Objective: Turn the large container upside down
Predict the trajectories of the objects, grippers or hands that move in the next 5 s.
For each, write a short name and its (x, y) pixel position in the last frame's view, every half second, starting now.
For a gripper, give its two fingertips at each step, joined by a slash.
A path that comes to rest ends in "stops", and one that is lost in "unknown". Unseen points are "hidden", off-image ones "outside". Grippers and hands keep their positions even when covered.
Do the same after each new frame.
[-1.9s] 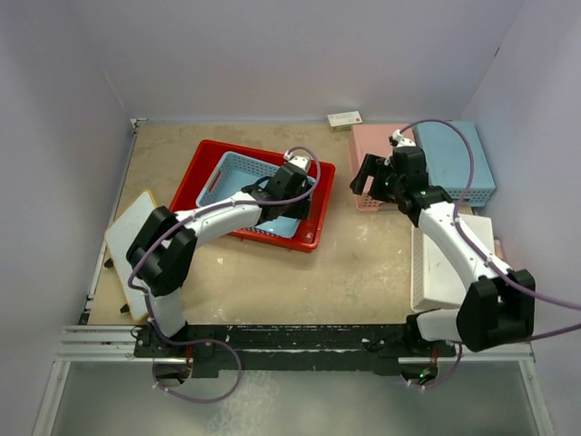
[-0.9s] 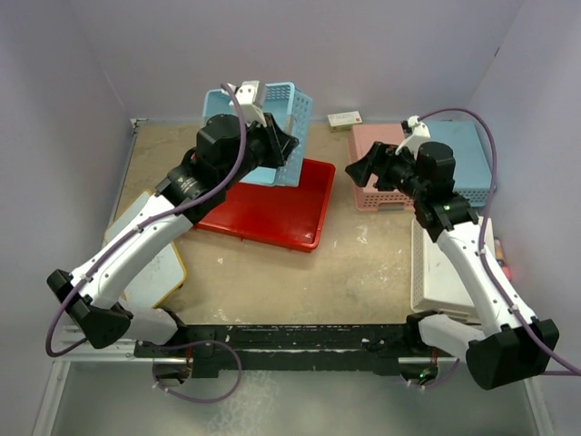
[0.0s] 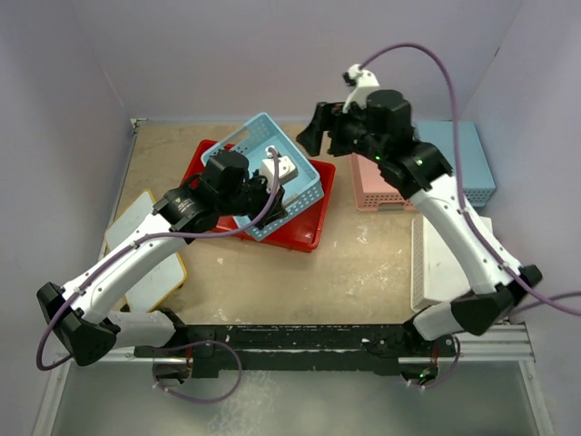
light blue perforated basket: (263, 177) (265, 181) (313, 173) (377, 170) (388, 174) (367, 193) (325, 232) (301, 265) (300, 265) (282, 255) (262, 250)
large red container: (253, 194) (253, 194) (253, 194) (253, 194) (254, 189) (256, 171) (259, 159) stops
robot's left gripper: (286, 210)/(287, 213) (285, 216)/(287, 218) (272, 192)/(288, 212) (258, 224)/(276, 242) (260, 248)/(277, 263) (252, 214)/(273, 220) (240, 170)/(264, 169) (210, 155)/(237, 150) (189, 147)/(219, 139) (187, 150)/(216, 142) (182, 148)/(211, 139)
robot's right gripper: (301, 135)/(329, 131) (299, 164)/(304, 163) (353, 167)/(353, 167) (419, 190)/(420, 190) (431, 189)/(432, 189) (412, 202)/(412, 202) (357, 234)/(357, 233) (325, 245)/(349, 237) (265, 282)/(284, 263) (267, 284)/(268, 284) (261, 244)/(261, 244)

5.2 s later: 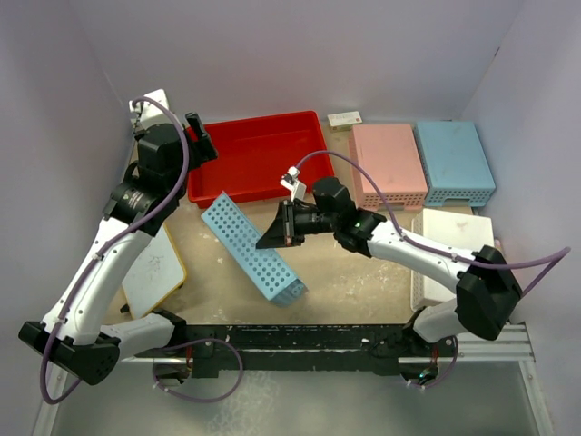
light blue perforated basket: (254, 250) (273, 245) (293, 247) (302, 252) (303, 252) (303, 252) (307, 257) (315, 265) (335, 264) (358, 263) (368, 261)
robot's left gripper: (177, 145)/(207, 135) (177, 144)/(207, 135) (190, 146)/(220, 140) (214, 198)/(239, 192) (225, 220)/(246, 210) (222, 219)/(243, 209) (231, 223)/(251, 214) (255, 235)/(276, 230) (297, 248)/(318, 246) (330, 236)/(350, 235) (325, 263)/(344, 266)
robot's right gripper: (257, 245)/(257, 245) (283, 237)/(283, 238) (321, 225)/(329, 236) (341, 208)/(360, 212) (289, 207)/(310, 204) (262, 207)/(281, 203) (258, 206)/(277, 202) (298, 198)/(319, 197) (340, 164)/(370, 165) (356, 169)/(387, 171) (358, 174)/(390, 175)

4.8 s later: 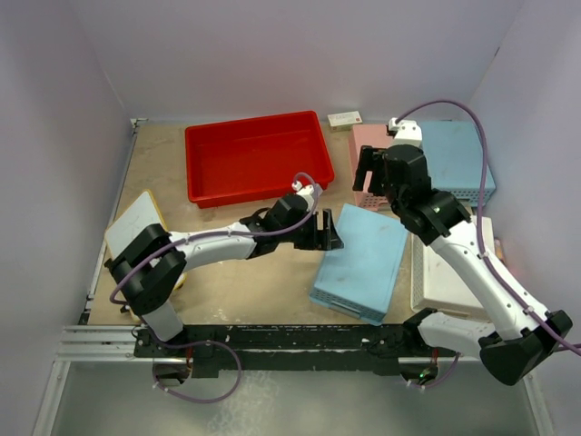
light blue perforated basket: (360, 263) (380, 257) (386, 253) stops
large red container: (259, 159) (259, 159) (259, 159) (259, 159) (259, 159) (259, 162) (263, 181) (264, 185) (267, 185) (291, 172) (299, 172)
robot's left gripper: (322, 244)/(343, 246) (340, 270)/(359, 272) (353, 263)/(371, 265) (329, 239)/(351, 246) (254, 185)/(280, 186) (255, 183)/(279, 188) (274, 209)/(297, 217) (278, 218)/(285, 221) (283, 216)/(288, 218) (320, 161)/(322, 160) (308, 143)/(309, 141)
robot's right gripper: (358, 171)/(390, 172) (359, 173)/(391, 175) (362, 174)/(394, 176) (355, 179)/(386, 181) (346, 184)/(375, 186) (352, 187)/(383, 189) (349, 188)/(379, 191) (349, 188)/(379, 190) (349, 188)/(379, 190) (369, 178)/(400, 184) (381, 177)/(412, 186)

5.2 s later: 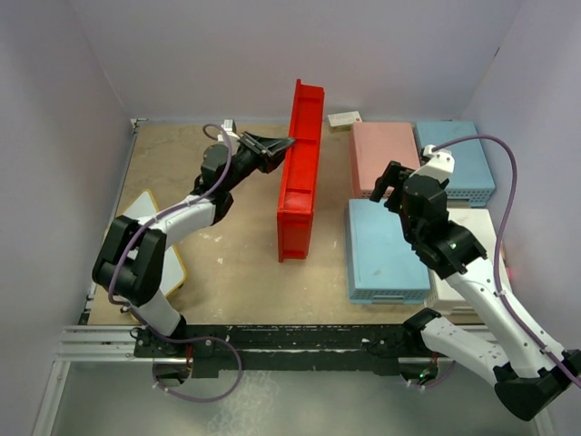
large red container: (300, 173) (277, 174) (273, 191) (278, 203) stops
robot's left gripper: (294, 143)/(294, 140) (253, 151)/(254, 145) (210, 185)/(225, 175) (163, 174)/(186, 162) (150, 185)/(175, 172) (145, 190)/(170, 177) (148, 191)/(172, 178) (156, 191)/(180, 180) (157, 191)/(181, 181) (149, 190)/(174, 179) (145, 192)/(170, 180)
robot's right gripper: (379, 179)/(410, 187) (378, 179)/(409, 188) (375, 179)/(406, 188) (360, 183)/(394, 190) (346, 192)/(376, 201) (356, 188)/(386, 199) stops

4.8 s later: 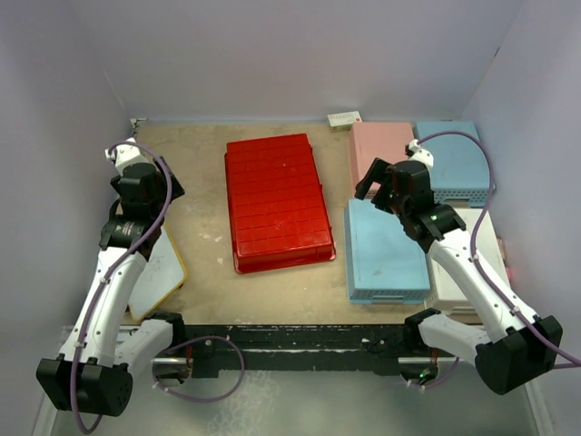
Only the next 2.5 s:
robot's left gripper: (146, 190)/(171, 179) (137, 192)/(162, 179) (137, 192)/(162, 179) (137, 192)/(162, 179) (137, 189)/(162, 176) (136, 188)/(159, 175)

